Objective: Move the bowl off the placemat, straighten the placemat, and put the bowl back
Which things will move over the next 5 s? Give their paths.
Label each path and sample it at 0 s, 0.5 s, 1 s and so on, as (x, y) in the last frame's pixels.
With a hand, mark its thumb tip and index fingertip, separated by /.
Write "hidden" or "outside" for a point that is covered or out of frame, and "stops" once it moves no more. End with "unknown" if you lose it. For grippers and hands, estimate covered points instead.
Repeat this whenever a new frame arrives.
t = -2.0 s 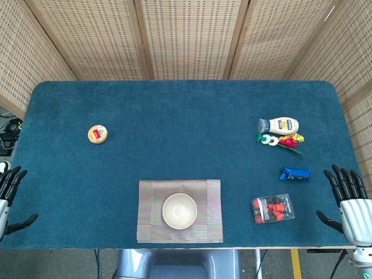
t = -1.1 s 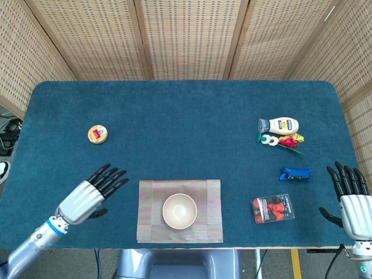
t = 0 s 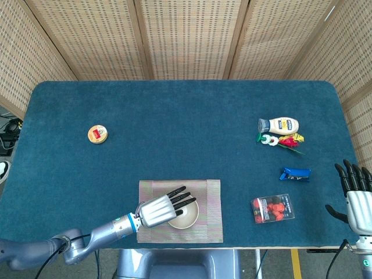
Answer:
cream bowl: (181, 212) (181, 197) (136, 164) (84, 153) (67, 157) stops
left robot hand: (174, 217)/(183, 212) (172, 202)/(179, 197) (127, 177)/(131, 172) (79, 172)/(81, 164) (69, 180)/(72, 154) (86, 187)/(93, 155) (127, 220)/(138, 210) (135, 237)/(140, 235) (136, 237)/(140, 235) (137, 238)/(142, 236) (140, 239)/(144, 238)
right robot hand: (325, 206)/(335, 164) (324, 207)/(333, 165) (323, 208)/(330, 166) (321, 209)/(327, 167) (319, 210)/(326, 168) (320, 209)/(327, 167) (321, 209)/(328, 167) stops

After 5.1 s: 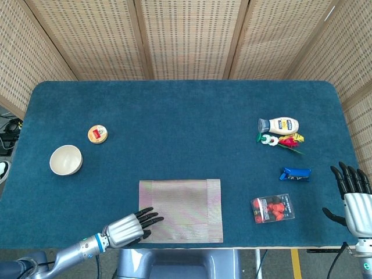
beige woven placemat: (180, 211) (181, 210) (183, 208) (181, 196) (174, 178) (165, 176) stops
left robot hand: (140, 239)/(144, 238) (144, 237)/(146, 235) (155, 210)/(158, 208) (148, 162)/(151, 159) (124, 136)/(126, 131) (99, 139)/(98, 116) (63, 167)/(54, 125) (49, 189)/(39, 146) (50, 200)/(43, 156) stops
right robot hand: (323, 208)/(331, 166) (323, 208)/(331, 166) (322, 209)/(330, 167) (322, 208)/(330, 166) (321, 209)/(329, 167) (318, 209)/(325, 167) (307, 209)/(307, 169) (274, 212)/(263, 178) (235, 215)/(212, 192) (221, 217)/(197, 198) (216, 212)/(195, 196)

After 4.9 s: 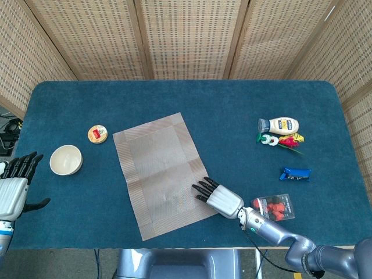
beige woven placemat: (166, 176) (166, 175) (164, 174) (164, 180) (183, 181) (193, 171) (196, 162) stops
left robot hand: (50, 199)/(43, 155) (52, 201)/(45, 156) (52, 201)/(46, 156) (53, 201)/(48, 156) (55, 201)/(51, 157) (55, 200)/(50, 156) (54, 198)/(49, 155) (56, 197)/(52, 154) (67, 196)/(67, 154) (95, 186)/(107, 151) (122, 177)/(141, 150)
right robot hand: (217, 213)/(196, 196) (210, 208)/(192, 194) (203, 202)/(195, 197) (201, 213)/(195, 208) (227, 194)/(223, 190) (231, 163)/(227, 159) (228, 140)/(223, 132) (241, 135)/(224, 110) (273, 164)/(262, 127) (302, 197)/(305, 155) (301, 201)/(307, 161)

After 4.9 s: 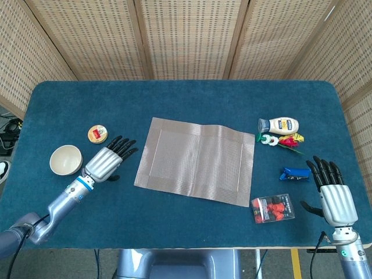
beige woven placemat: (196, 161) (196, 161) (198, 161) (201, 161) (203, 161) (203, 161) (202, 161) (201, 163) (194, 172) (188, 183) (183, 188)
left robot hand: (119, 177)/(138, 149) (133, 177)/(152, 153) (140, 176)/(160, 154) (146, 176)/(165, 156) (147, 177)/(162, 163) (149, 177)/(158, 169) (151, 177)/(154, 174) (149, 180)/(152, 178) (145, 199)/(148, 197) (146, 221)/(150, 220) (138, 230)/(142, 228)

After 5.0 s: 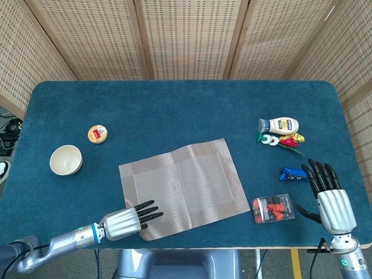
cream bowl: (66, 160) (66, 160) (66, 160) (66, 160) (66, 160) (66, 160) (66, 160) (66, 160) (75, 154) (134, 171) (167, 188)
beige woven placemat: (183, 188) (177, 188) (177, 189) (176, 191) stops
left robot hand: (138, 230)/(142, 228) (124, 208)/(128, 205) (124, 212)/(128, 210) (120, 218)/(127, 212) (101, 219)/(130, 195) (70, 188)/(80, 151) (60, 187)/(63, 166) (60, 177)/(60, 171) (69, 174)/(70, 169) (122, 187)/(124, 183) (152, 200)/(155, 197)

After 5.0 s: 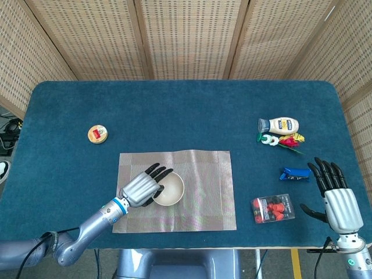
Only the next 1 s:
left robot hand: (152, 200)/(155, 197) (149, 198)/(166, 175) (120, 184)/(133, 148)
right robot hand: (301, 205)/(308, 163) (301, 204)/(309, 163) (306, 202)/(316, 161)

